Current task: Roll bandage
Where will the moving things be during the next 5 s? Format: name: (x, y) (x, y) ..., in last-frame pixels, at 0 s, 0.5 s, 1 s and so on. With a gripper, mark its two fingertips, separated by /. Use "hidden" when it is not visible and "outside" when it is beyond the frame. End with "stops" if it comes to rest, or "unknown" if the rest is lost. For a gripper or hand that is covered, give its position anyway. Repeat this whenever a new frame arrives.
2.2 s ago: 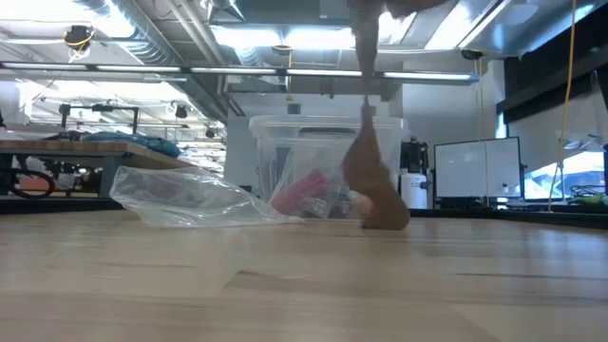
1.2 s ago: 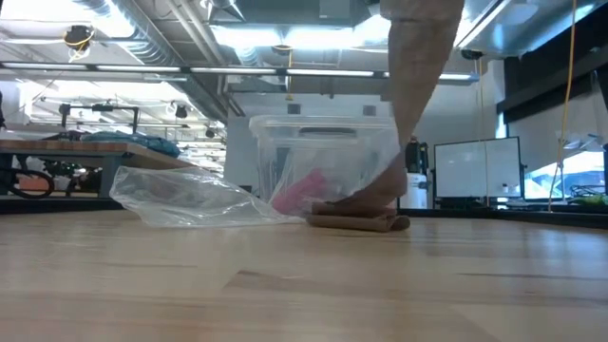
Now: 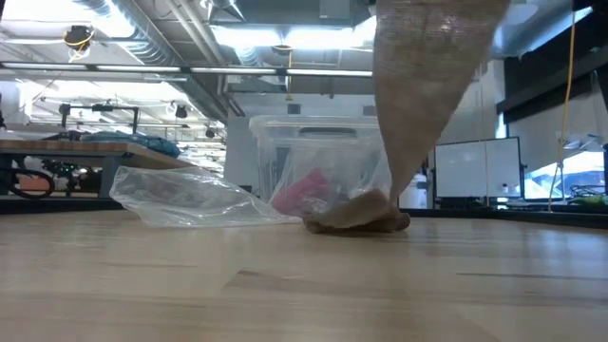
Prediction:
tan elastic bandage: (418, 114) (424, 114) (429, 114) (429, 117) (426, 122) (391, 139) (379, 149) (378, 151) (375, 154) (374, 158) (367, 163)
robot's left gripper: outside outside outside outside outside outside (364, 33)/(367, 32) (362, 35)/(364, 34) (360, 37)/(362, 37) (359, 42)/(361, 41) (356, 51)/(358, 50)
robot's right gripper: outside outside outside outside outside outside outside outside outside (380, 17)/(372, 15) (378, 39)/(370, 38)

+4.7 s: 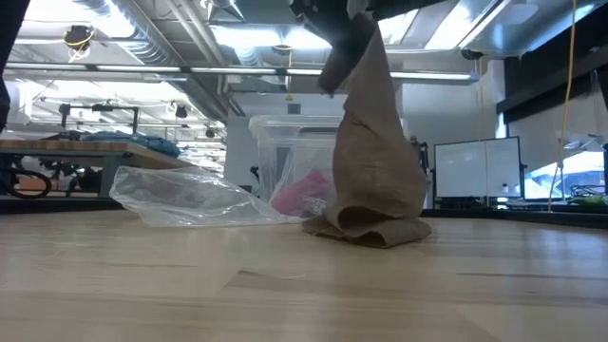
tan elastic bandage: (374, 161) (363, 165) (355, 166) (361, 163) (373, 157) (418, 139) (433, 139) (435, 138) (434, 135) (428, 141) (437, 109)
robot's left gripper: (358, 45)/(360, 45) (354, 53)/(355, 52) (341, 65)/(341, 64) (340, 65)/(340, 65) (351, 46)/(355, 42) outside (382, 14)/(398, 0) (424, 24)/(436, 1) (462, 34)/(469, 15) outside (382, 4)/outside
robot's right gripper: (373, 31)/(368, 27) (374, 51)/(368, 48) (357, 54)/(354, 53) (355, 52)/(355, 51) (385, 5)/(384, 5) outside outside outside outside outside outside

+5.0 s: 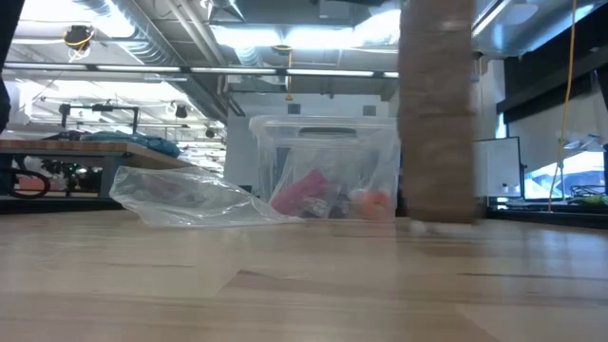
tan elastic bandage: (437, 109) (530, 143) (506, 123) (496, 128) (507, 128) (529, 118) (435, 74) (373, 85) (382, 112) (387, 84) (472, 101)
robot's left gripper: (382, 4)/outside outside (419, 11)/outside (432, 39)/(448, 27) (477, 37)/(481, 33) outside outside outside (376, 2)/(378, 0) (340, 0)/outside (305, 35)/(313, 12)

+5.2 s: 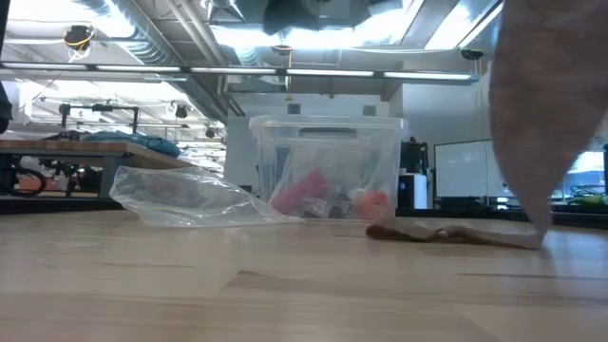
tan elastic bandage: (535, 123) (505, 125) (475, 125) (431, 126) (359, 139) (371, 147) (384, 140) (427, 126) (481, 115) (511, 116) (541, 118)
robot's left gripper: (321, 30)/(328, 5) outside outside (443, 1)/(444, 1) (347, 24)/(347, 24) (405, 17)/(410, 11) outside outside (415, 8)/outside (454, 12)/outside outside

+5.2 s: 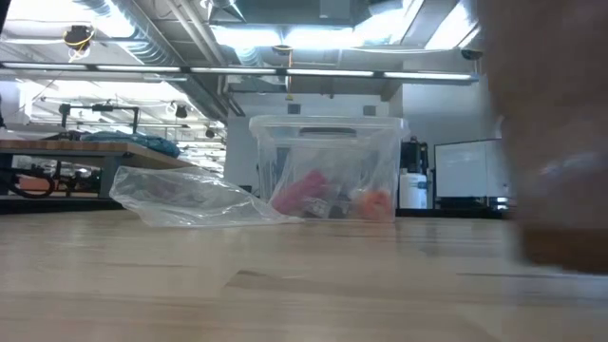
tan elastic bandage: (553, 119) (492, 49) hidden (422, 3) (399, 31) hidden hidden hidden (418, 42) (474, 95) (467, 112)
robot's left gripper: outside outside outside outside (396, 83)/(405, 70) (373, 46)/(386, 16) outside (350, 56)/(365, 35) outside (321, 42)/(335, 22) outside

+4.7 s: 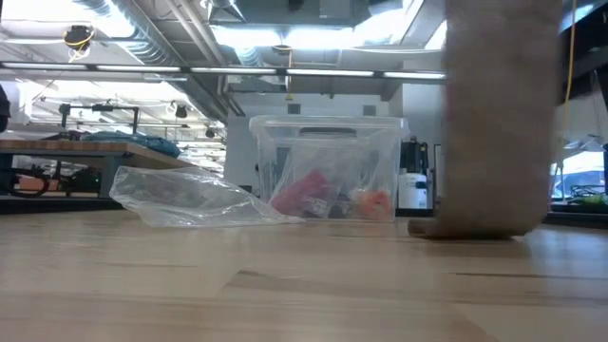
tan elastic bandage: (496, 116) (464, 113) (458, 114) (453, 114) (452, 116) (543, 119) (490, 66) (437, 13) (461, 3) (450, 58) (449, 114)
robot's left gripper: outside outside outside (438, 1)/outside (472, 3)/(473, 1) outside outside outside outside outside (367, 89)/(385, 67)
robot's right gripper: outside outside outside outside outside outside outside outside outside (539, 49)/(539, 49) (550, 92)/(550, 92)

